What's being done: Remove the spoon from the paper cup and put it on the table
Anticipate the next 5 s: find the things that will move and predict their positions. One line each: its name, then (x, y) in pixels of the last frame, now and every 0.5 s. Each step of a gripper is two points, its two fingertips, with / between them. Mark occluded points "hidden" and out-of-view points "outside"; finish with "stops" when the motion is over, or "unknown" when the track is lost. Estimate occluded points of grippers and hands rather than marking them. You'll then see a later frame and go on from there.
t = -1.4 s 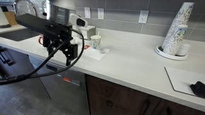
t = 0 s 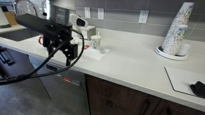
gripper: (68, 65)/(52, 58) (69, 58)/(54, 51) (80, 40)/(69, 36) (88, 33)/(79, 31) (93, 29)/(86, 28) (92, 28)/(85, 28) (92, 28)/(85, 28) (94, 28)/(88, 28) (97, 30)/(93, 31) (99, 32)/(96, 32) (100, 32)/(98, 33)

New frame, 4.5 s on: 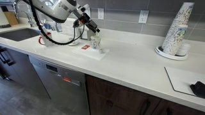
cream plastic spoon: (97, 40) (97, 40) (97, 40) (97, 40) (97, 40) (97, 38) (97, 34) (95, 25) (91, 25) (88, 25) (84, 26)
gripper: (99, 32)/(96, 32) (100, 31)/(98, 33) (101, 32)/(99, 33) (101, 33)/(100, 34) (101, 33)/(101, 33) (100, 31)/(100, 31) (100, 24)/(100, 24) (97, 13)/(97, 13) (89, 14)/(89, 14) (87, 15)/(87, 15) (84, 16)/(84, 16)

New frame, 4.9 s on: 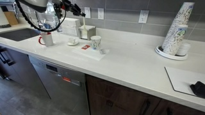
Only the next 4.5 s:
cream plastic spoon: (85, 26) (83, 30) (82, 35) (83, 42) (85, 45) (88, 46) (88, 47) stops
gripper: (85, 16)/(85, 16) (82, 20)/(82, 20) (82, 26)/(82, 27) (83, 33)/(83, 34) (84, 37)/(84, 37) (87, 38)/(87, 38) (87, 37)/(87, 39) (86, 31)/(84, 35) (87, 23)/(83, 28) (79, 18)/(72, 22)

